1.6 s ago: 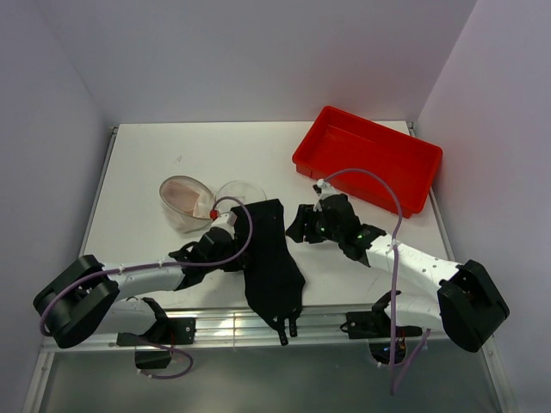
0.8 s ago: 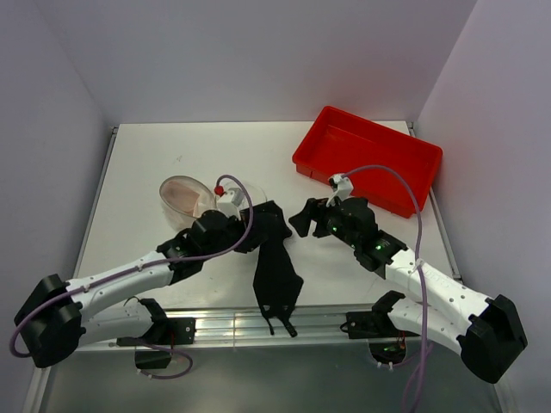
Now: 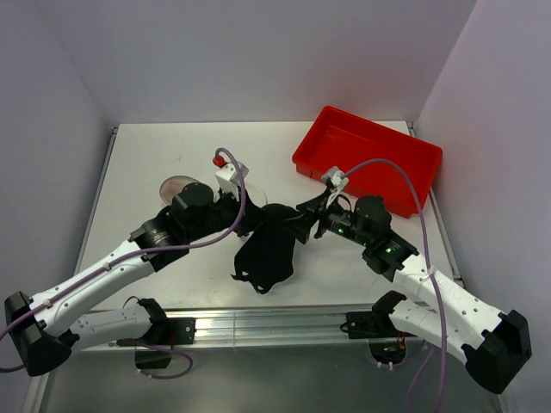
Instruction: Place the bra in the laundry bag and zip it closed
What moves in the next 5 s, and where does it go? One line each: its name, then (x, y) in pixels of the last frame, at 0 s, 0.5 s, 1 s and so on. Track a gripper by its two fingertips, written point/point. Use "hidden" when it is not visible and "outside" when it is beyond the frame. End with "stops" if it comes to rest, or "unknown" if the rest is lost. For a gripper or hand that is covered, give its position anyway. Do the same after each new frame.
black bra: (267, 244) (258, 249) (248, 262) (247, 276) (255, 268) (257, 261) (256, 259) (264, 238) (280, 205) (273, 206) (260, 196)
robot's left gripper: (269, 214)/(269, 214) (262, 215)/(262, 215) (260, 210)/(260, 210) (261, 205)/(261, 205) (238, 230)/(239, 230) (243, 242)/(249, 243) (234, 233)/(245, 233) (175, 209)/(190, 199) (148, 207)/(163, 191) (167, 196)/(167, 196) (186, 200)/(186, 200)
robot's right gripper: (281, 222)/(296, 206) (270, 220)/(277, 192) (266, 249)/(267, 224) (263, 251)/(268, 228) (262, 250)/(283, 240) (282, 244)/(306, 243) (268, 256)/(278, 256) (283, 227)/(283, 227) (295, 202)/(295, 202) (287, 202)/(287, 202) (277, 187)/(277, 187)

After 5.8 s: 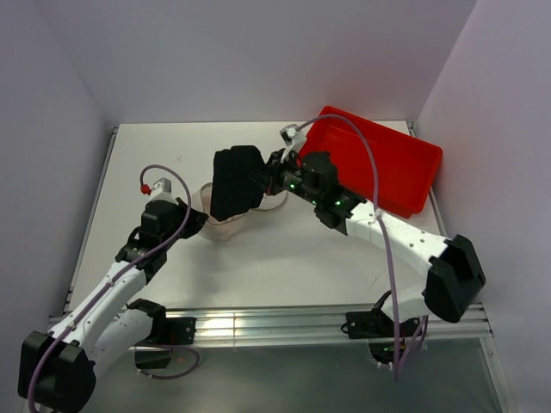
black bra: (237, 181) (230, 198) (226, 206) (224, 201) (222, 216) (221, 228) (220, 233) (221, 231) (223, 228) (232, 218) (255, 210)
white mesh laundry bag: (236, 206) (236, 210) (235, 213) (233, 215) (228, 225) (224, 235) (225, 238) (227, 236) (231, 233) (244, 217) (260, 213)
robot's left gripper: (206, 215)/(206, 215) (203, 215)/(203, 215) (205, 212)/(205, 212) (211, 212)/(211, 212) (213, 211)/(213, 211) (214, 212)/(214, 212) (209, 226)/(209, 226) (208, 225)/(208, 225) (208, 225)/(208, 225) (211, 223)/(211, 223) (231, 202)/(231, 202)
robot's right gripper: (249, 174)/(249, 174) (240, 193)/(240, 193) (231, 206)/(231, 206) (228, 194)/(228, 194) (224, 217)/(224, 217) (218, 229)/(218, 229) (218, 232)/(241, 222) (275, 210)/(289, 208) (284, 217)/(287, 216) (299, 188)/(299, 188) (309, 178)/(309, 178)

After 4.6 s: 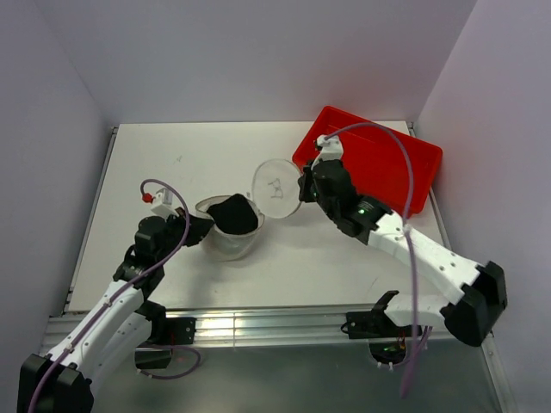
black bra: (233, 217) (258, 209) (269, 207) hidden hidden hidden hidden hidden hidden hidden (262, 216)
white mesh laundry bag: (246, 215) (262, 213) (265, 212) (259, 214) (260, 215) (258, 215) (259, 213) (259, 211) (258, 211) (260, 210) (263, 208)
robot's left gripper: (212, 221)/(212, 221) (239, 201)/(239, 201) (243, 204)/(243, 204) (235, 213)/(235, 213) (231, 214)/(231, 214) (226, 211)/(226, 211) (229, 195)/(229, 195) (220, 191)/(241, 186) (223, 227)/(235, 222) (238, 218)/(238, 218) (241, 204)/(241, 204)
robot's right gripper: (300, 180)/(300, 180) (310, 176)/(310, 176) (290, 176)/(290, 176) (228, 202)/(242, 193) (285, 188)/(306, 187) (277, 194)/(287, 195) (281, 217)/(282, 217) (283, 203)/(283, 204) (282, 201)/(283, 201) (282, 201)/(283, 201) (275, 203)/(289, 213)

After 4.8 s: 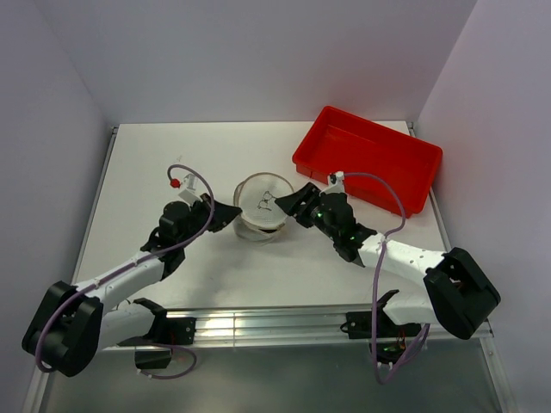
white mesh laundry bag: (263, 208) (264, 207) (265, 207) (266, 207) (266, 208) (266, 208) (266, 208) (264, 207) (255, 203) (250, 202) (250, 205)
robot's left gripper: (240, 209)/(240, 209) (243, 202)/(243, 202) (240, 202)/(244, 201) (247, 217)/(261, 216) (273, 234)/(288, 233) (276, 234)/(286, 233) (278, 232)/(281, 232) (275, 231)/(276, 231) (253, 227)/(254, 227) (252, 231)/(253, 231) (260, 225)/(261, 225)
robot's right gripper: (277, 200)/(287, 207) (278, 208)/(291, 217) (282, 213)/(286, 216) (282, 213)/(283, 214) (282, 214)/(283, 214) (282, 214)/(283, 215) (282, 214)/(283, 215) (282, 212)/(283, 213) (275, 207)/(276, 208) (254, 187)/(275, 189) (270, 216)/(284, 219)

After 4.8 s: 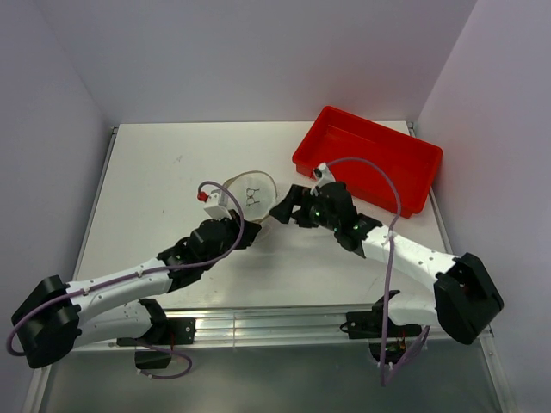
white mesh laundry bag: (250, 205) (250, 205) (248, 204) (244, 198) (237, 207) (243, 209) (237, 211) (235, 212) (228, 208) (232, 208) (237, 211)
robot's left gripper: (259, 225)/(259, 225) (263, 227)/(263, 227) (254, 226)/(254, 226) (234, 224)/(234, 224) (242, 224)/(242, 223) (255, 226)/(255, 226) (251, 228)/(251, 228) (250, 228)/(250, 228) (235, 226)/(235, 226) (236, 227)/(236, 227) (248, 221)/(248, 221)
robot's right gripper: (270, 212)/(290, 215) (269, 216)/(273, 217) (270, 213)/(270, 213) (266, 192)/(266, 192) (267, 194)/(283, 198) (260, 210)/(267, 212) (260, 205)/(267, 207) (263, 207)/(263, 207) (252, 186)/(252, 186) (249, 176)/(261, 177) (261, 198)/(274, 201)

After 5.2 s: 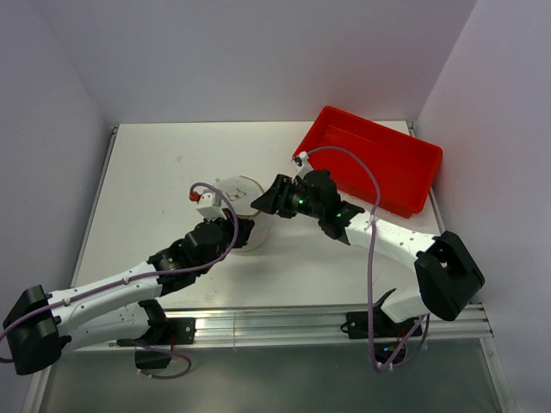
robot's left gripper: (252, 221)/(252, 221) (253, 221)/(254, 221) (254, 222)/(255, 222) (233, 230)/(233, 230) (247, 228)/(247, 228) (257, 225)/(258, 225) (251, 226)/(251, 226) (230, 231)/(230, 231) (247, 228)/(248, 228) (254, 226)/(254, 226) (242, 228)/(243, 228)
robot's right gripper: (252, 203)/(263, 206) (253, 202)/(266, 205) (261, 204)/(261, 204) (265, 186)/(265, 186) (262, 193)/(280, 196) (258, 213)/(266, 214) (260, 209)/(260, 209) (257, 190)/(257, 190) (258, 203)/(276, 205) (255, 213)/(258, 214) (255, 207)/(255, 207)

